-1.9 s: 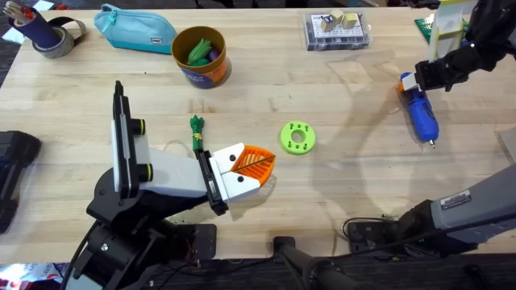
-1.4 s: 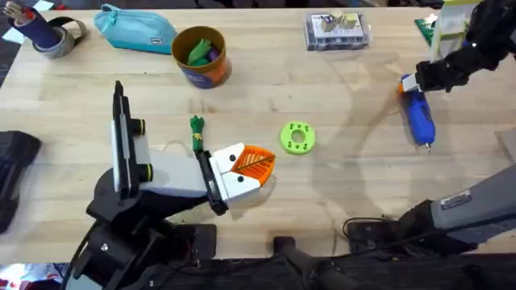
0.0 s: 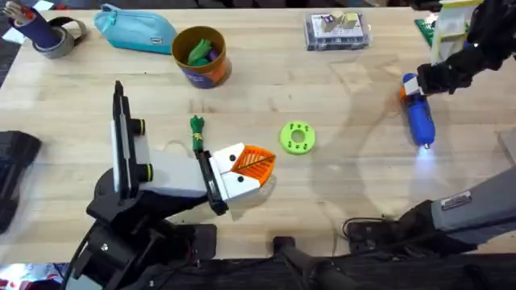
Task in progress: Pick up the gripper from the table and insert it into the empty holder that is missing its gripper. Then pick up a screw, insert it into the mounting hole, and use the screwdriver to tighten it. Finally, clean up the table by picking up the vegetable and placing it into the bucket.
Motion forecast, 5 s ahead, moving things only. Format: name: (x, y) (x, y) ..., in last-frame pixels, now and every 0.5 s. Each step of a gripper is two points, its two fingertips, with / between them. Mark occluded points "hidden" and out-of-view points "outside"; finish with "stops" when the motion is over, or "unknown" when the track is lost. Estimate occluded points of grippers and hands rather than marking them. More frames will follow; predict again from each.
blue electric screwdriver: (418, 110) (441, 83) (416, 71) (378, 63) (341, 55) (289, 55) (234, 58) (223, 62) (217, 71) (212, 77) (208, 85)
robot's right gripper: (411, 95)/(411, 95) (432, 72)/(432, 72) (485, 33)/(485, 33) (499, 3)/(499, 3) outside (239, 10)/(239, 10) (199, 30)/(199, 30) (199, 39)/(199, 39) (193, 56)/(193, 56) (188, 66)/(188, 66) (184, 81)/(184, 81)

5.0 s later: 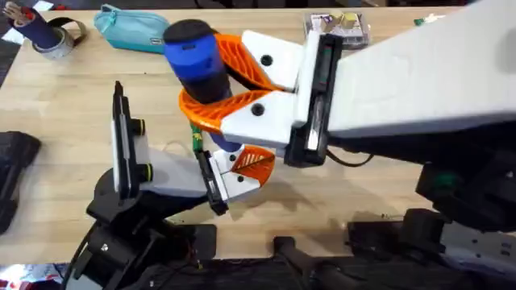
blue electric screwdriver: (208, 85) (221, 63) (233, 55) (239, 50) (235, 58) (225, 66) (223, 68) (222, 71) (222, 72) (222, 72) (231, 42)
robot's right gripper: (184, 81)/(184, 81) (198, 51)/(198, 51) (208, 47)/(208, 47) (225, 24)/(225, 24) (216, 29)/(216, 29) (203, 40)/(203, 40) (202, 42)/(202, 42) (200, 49)/(200, 49) (201, 52)/(201, 52) (200, 52)/(200, 52) (208, 9)/(208, 9)

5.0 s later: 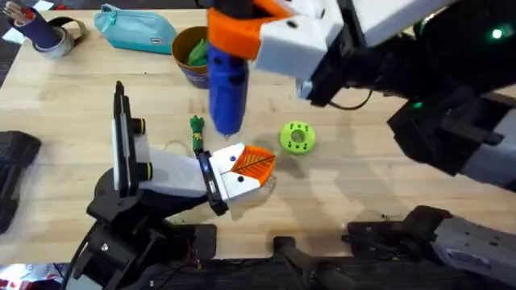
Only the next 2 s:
blue electric screwdriver: (231, 42) (328, 52) (331, 74) (322, 86) (314, 97)
robot's right gripper: (208, 9)/(208, 9) (317, 31)/(317, 31) (316, 68)/(316, 68) (295, 110)/(306, 76) (310, 92)/(338, 58)

